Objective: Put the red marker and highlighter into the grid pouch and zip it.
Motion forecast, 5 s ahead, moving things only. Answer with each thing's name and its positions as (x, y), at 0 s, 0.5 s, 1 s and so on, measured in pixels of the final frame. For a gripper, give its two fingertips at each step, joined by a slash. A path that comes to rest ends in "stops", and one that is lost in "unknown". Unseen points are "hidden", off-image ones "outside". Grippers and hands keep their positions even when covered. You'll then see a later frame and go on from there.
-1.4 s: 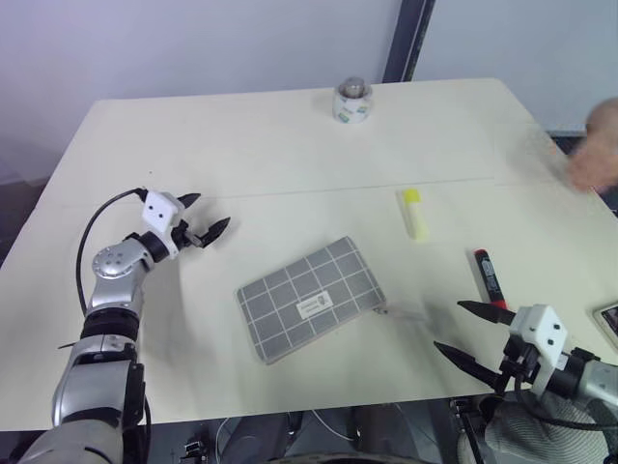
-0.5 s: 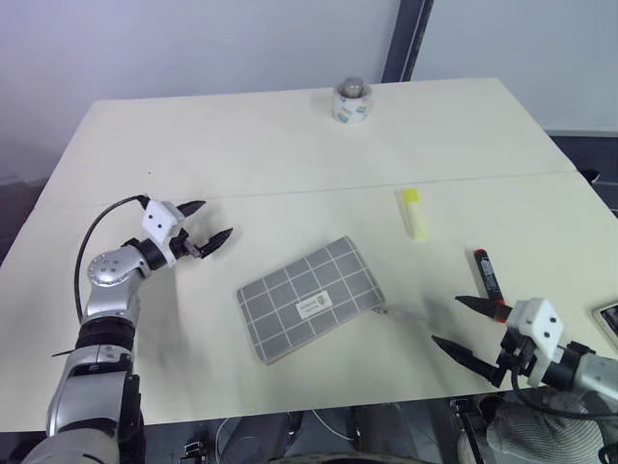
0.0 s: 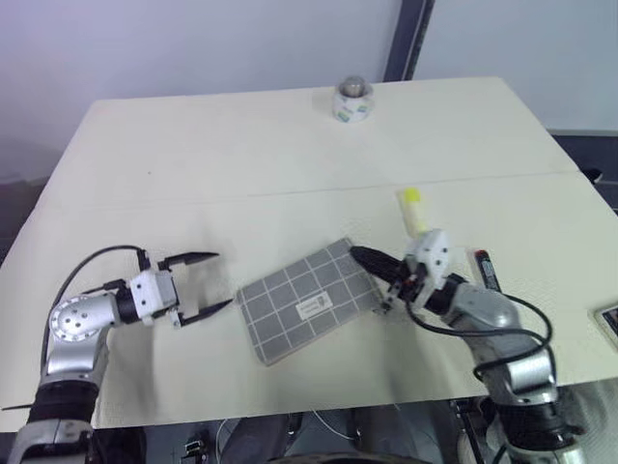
grey grid pouch: (310, 300) (310, 294) (310, 288) (307, 271) (300, 253) (294, 235) (299, 221) (297, 214) (297, 212) (296, 212) (297, 205)
yellow highlighter: (416, 215) (414, 214) (412, 214) (409, 213) (408, 213) (408, 212) (408, 212) (408, 212) (408, 212) (385, 210) (350, 219)
left gripper: (219, 254)/(234, 299) (249, 272)/(255, 301) (279, 291)/(277, 304) (293, 289)/(287, 293) (288, 269)/(284, 274) (283, 249)/(281, 254) (290, 235)/(287, 240) (288, 229)/(285, 234) (288, 228)/(285, 233) (285, 227)/(283, 231) (272, 218)/(275, 223)
right gripper: (351, 246)/(350, 252) (354, 249)/(350, 256) (356, 251)/(350, 260) (370, 234)/(350, 254) (342, 244)/(329, 257) (314, 253)/(307, 260) (295, 263)/(289, 270) (351, 245)/(333, 285) (395, 221)/(377, 230) (391, 223)/(382, 226) (372, 229)/(360, 242)

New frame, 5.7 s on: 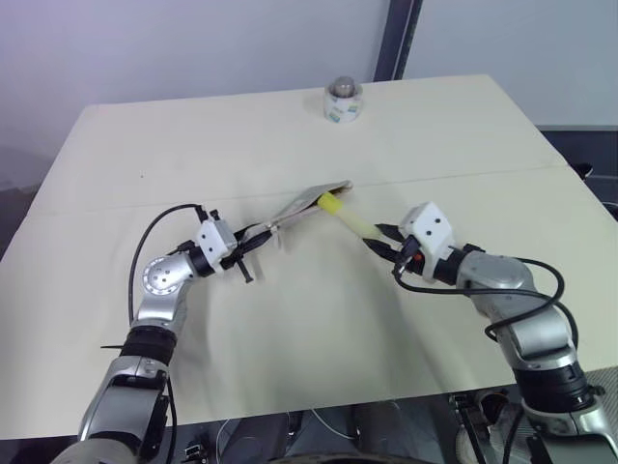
grey grid pouch: (297, 208) (301, 227) (308, 230) (310, 234) (310, 235) (310, 234) (312, 232) (315, 234) (327, 240) (333, 238) (338, 232)
yellow highlighter: (351, 218) (349, 245) (319, 245) (321, 243) hidden hidden hidden hidden hidden hidden hidden
red and black marker: hidden (484, 280) hidden hidden (483, 280) (478, 280) (456, 276) (375, 257) (357, 249) hidden (338, 233)
left gripper: (269, 222)/(273, 229) (285, 238)/(282, 243) (292, 244)/(288, 249) (291, 244)/(286, 250) (286, 243)/(282, 250) (288, 247)/(283, 254) (291, 242)/(286, 249) (294, 244)/(289, 251) (306, 251)/(301, 255) (313, 246)/(307, 252) (316, 242)/(310, 249)
right gripper: (374, 225)/(362, 239) (367, 242)/(360, 258) (333, 239)/(327, 260) (335, 237)/(325, 275) (368, 240)/(349, 281) (477, 253)/(431, 269) (462, 278)/(448, 277) (379, 255)/(371, 264) (358, 244)/(352, 250) (356, 227)/(348, 254) (365, 219)/(349, 265)

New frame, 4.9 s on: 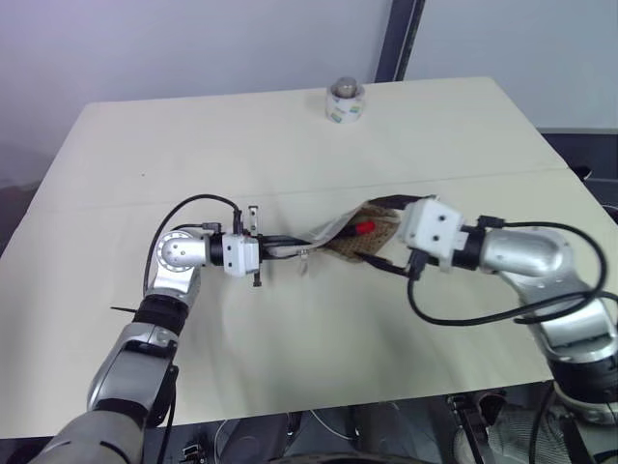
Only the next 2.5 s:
grey grid pouch: (335, 234) (346, 227) (348, 224) (350, 227) (314, 224) (306, 225)
left gripper: (312, 243)/(306, 250) (328, 239)/(322, 245) (338, 231)/(333, 237) (338, 234)/(332, 240) (295, 224)/(289, 248) (254, 212)/(270, 248)
right gripper: (368, 201)/(354, 253) (358, 267)/(334, 297) (345, 247)/(315, 259) (370, 244)/(363, 248) (423, 243)/(404, 251) (457, 253)/(426, 269)

